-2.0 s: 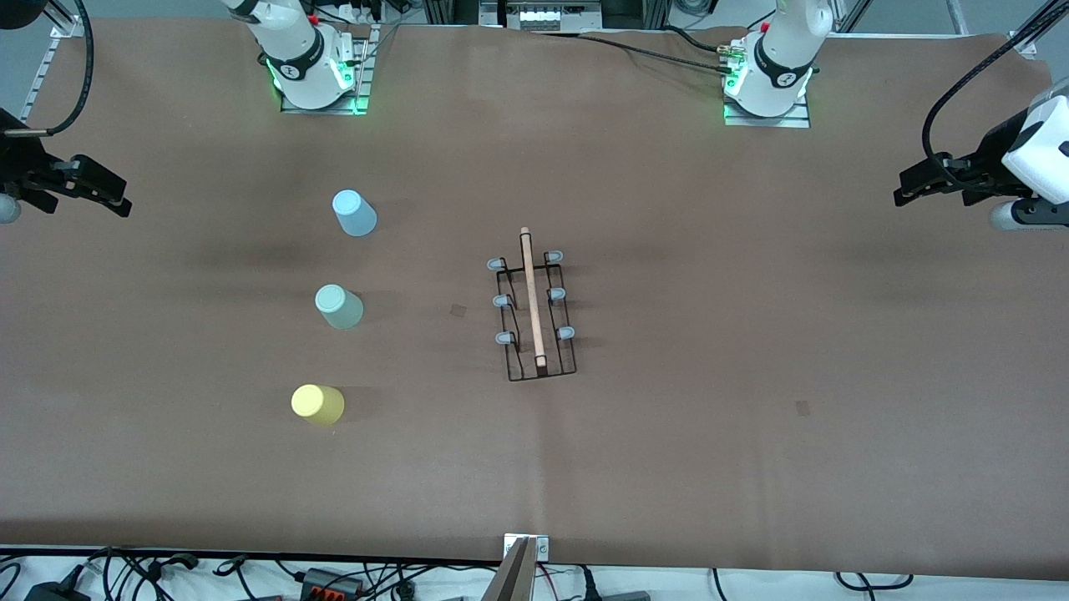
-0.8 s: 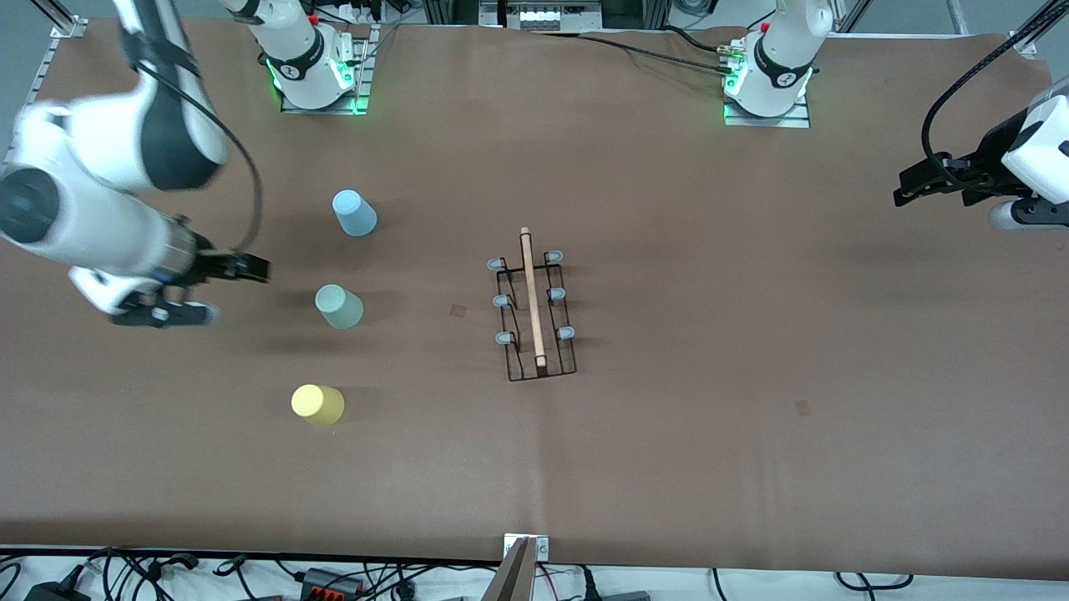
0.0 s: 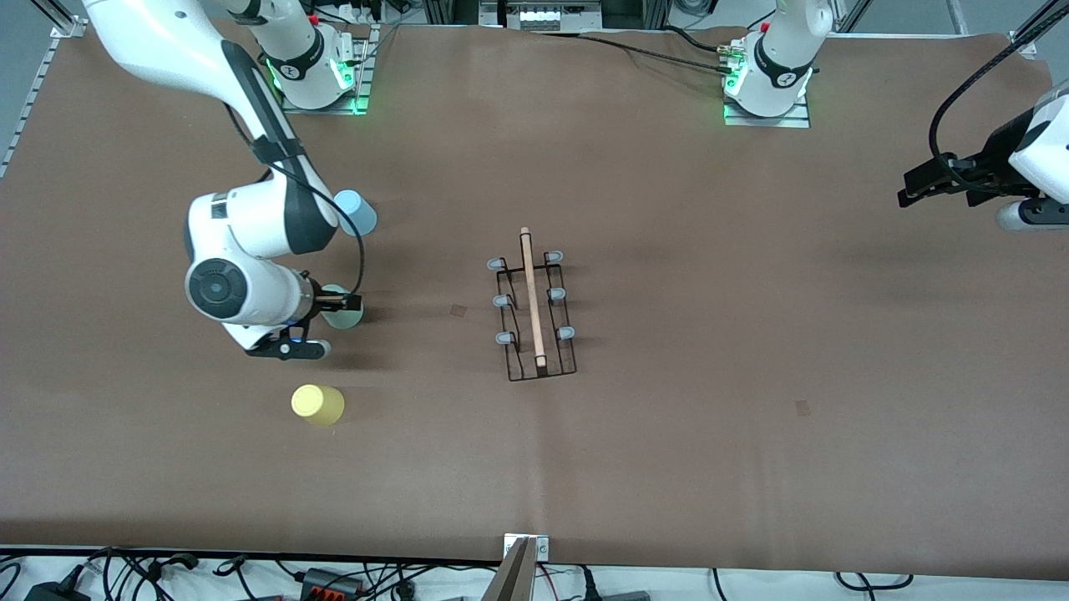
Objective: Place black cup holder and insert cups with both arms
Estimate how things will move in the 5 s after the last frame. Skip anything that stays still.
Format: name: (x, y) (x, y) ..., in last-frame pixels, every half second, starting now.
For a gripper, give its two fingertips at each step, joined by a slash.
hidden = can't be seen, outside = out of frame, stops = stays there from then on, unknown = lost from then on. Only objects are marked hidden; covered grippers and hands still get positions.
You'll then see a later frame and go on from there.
pale green cup: (339, 305) (339, 305) (338, 306) (350, 302) (425, 265) (477, 267) (501, 273) stops
robot's right gripper: (302, 302)/(348, 305) (297, 296)/(342, 301) (310, 298)/(353, 304) (310, 299)/(342, 303) (395, 249)/(432, 248) (468, 250)/(503, 250) (473, 259)/(506, 261) (474, 269)/(523, 276) (324, 337)/(375, 354) (259, 408)/(306, 421) (281, 407)/(327, 413)

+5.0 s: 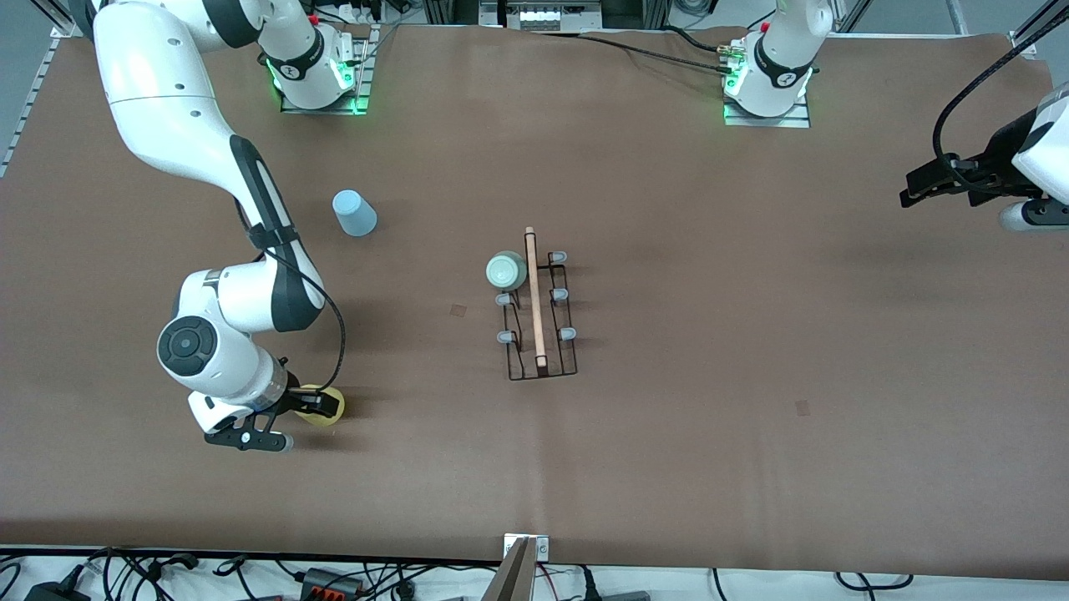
yellow cup: (317, 404) (371, 392) (426, 379) (475, 367) (507, 356) (504, 346) stops
robot's right gripper: (281, 407)/(327, 413) (297, 398)/(329, 402) (369, 385)/(407, 380) (453, 363)/(491, 357) (484, 353)/(521, 346) (483, 346)/(519, 339) (481, 345)/(516, 338) (461, 342)/(512, 333) (291, 335)/(351, 339) (130, 319)/(193, 329) (16, 272)/(87, 278)

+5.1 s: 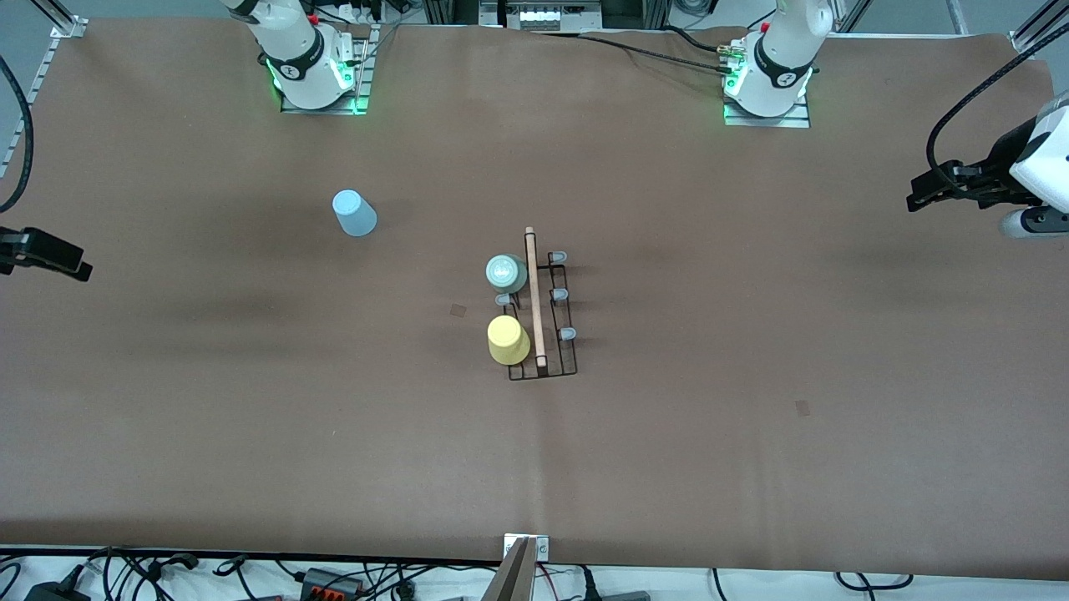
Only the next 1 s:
robot's right gripper: (16, 268)/(87, 275) (49, 234)/(115, 240) (52, 225)/(118, 230)

